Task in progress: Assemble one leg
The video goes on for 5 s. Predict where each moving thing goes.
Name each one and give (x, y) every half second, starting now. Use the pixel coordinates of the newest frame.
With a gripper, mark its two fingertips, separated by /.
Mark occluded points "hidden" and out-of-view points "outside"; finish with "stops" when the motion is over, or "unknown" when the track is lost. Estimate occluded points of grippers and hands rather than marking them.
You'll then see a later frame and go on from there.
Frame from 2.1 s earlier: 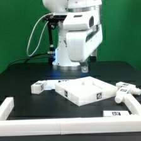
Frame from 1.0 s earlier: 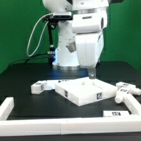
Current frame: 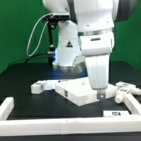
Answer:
white table leg with tags: (119, 116) (119, 116) (120, 116) (120, 116) (118, 115) (117, 114) (117, 114) (117, 114) (117, 114) (118, 114) (119, 113)
gripper: (102, 98)/(102, 88) (106, 107)/(104, 99) (108, 113)/(106, 103) (108, 113)/(107, 104) (104, 109)/(105, 101) (103, 107)/(105, 99) (103, 112)/(105, 103) (105, 110)/(107, 102) (101, 113)/(104, 104) (97, 119)/(101, 109) (106, 118)/(110, 108)

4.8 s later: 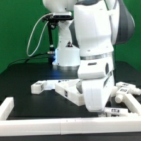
white table leg with tags: (119, 113) (119, 113) (99, 106) (66, 104) (47, 107) (45, 107) stops
gripper: (102, 119)/(106, 109) (108, 119)/(111, 109) (107, 116)/(108, 111) (55, 104)/(58, 100) (34, 109)/(38, 106) (30, 108)/(41, 100) (51, 91)/(66, 87) (55, 88)/(70, 85) (97, 83)/(117, 80) (95, 83)/(117, 81) (110, 84)/(130, 84)

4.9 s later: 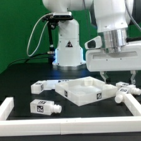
white table leg with tags: (123, 94) (123, 94) (123, 94) (123, 94) (123, 94) (122, 94) (119, 79) (117, 64) (111, 69) (111, 72) (112, 77)
gripper: (110, 84)/(130, 84) (116, 84)/(136, 84) (120, 86)/(140, 86) (117, 90)/(138, 90) (117, 94)/(138, 94) (118, 95)/(127, 95) (114, 82)/(124, 82) (112, 65)/(121, 65) (109, 69)/(117, 68) (108, 73)/(116, 73) (108, 78)/(115, 78)

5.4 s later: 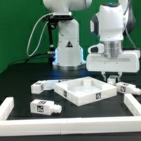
white square tabletop: (85, 91) (85, 91) (85, 91) (85, 91) (85, 91) (85, 91) (85, 91) (85, 91) (84, 92) (91, 95) (98, 98)
gripper: (109, 82)/(116, 82) (107, 83)/(116, 83) (100, 69)/(117, 68) (91, 69)/(109, 68) (76, 74)/(95, 71) (69, 79)/(87, 76) (56, 92)/(73, 88) (54, 97)/(71, 93) (61, 95)/(64, 94) (69, 95)/(70, 95) (70, 97)/(72, 97)

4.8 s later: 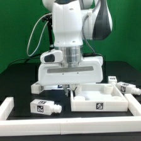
white square tabletop: (98, 97) (99, 99) (101, 102) (104, 106) (107, 109) stops
gripper: (70, 97)/(72, 97) (71, 99)/(72, 99) (74, 109)/(76, 109) (74, 110)/(76, 110) (70, 110)/(79, 110) (52, 89)/(73, 87) (47, 86)/(68, 85) (23, 80)/(41, 81) (26, 78)/(43, 80) (26, 80)/(43, 82) (28, 83)/(43, 86)

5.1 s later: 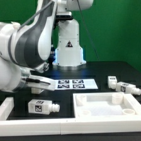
white table leg with tags: (39, 87) (39, 87) (39, 86) (45, 78) (52, 73) (61, 71) (73, 66) (89, 68) (107, 72) (124, 76) (130, 88)
gripper: (29, 84)/(44, 86) (30, 84)/(45, 87) (34, 85)/(41, 86) (39, 72)/(46, 73) (41, 75)/(49, 75) (63, 57)/(72, 56) (60, 59)/(70, 58) (115, 58)/(126, 57) (109, 61)/(121, 60) (117, 68)/(129, 67) (124, 81)/(135, 80)

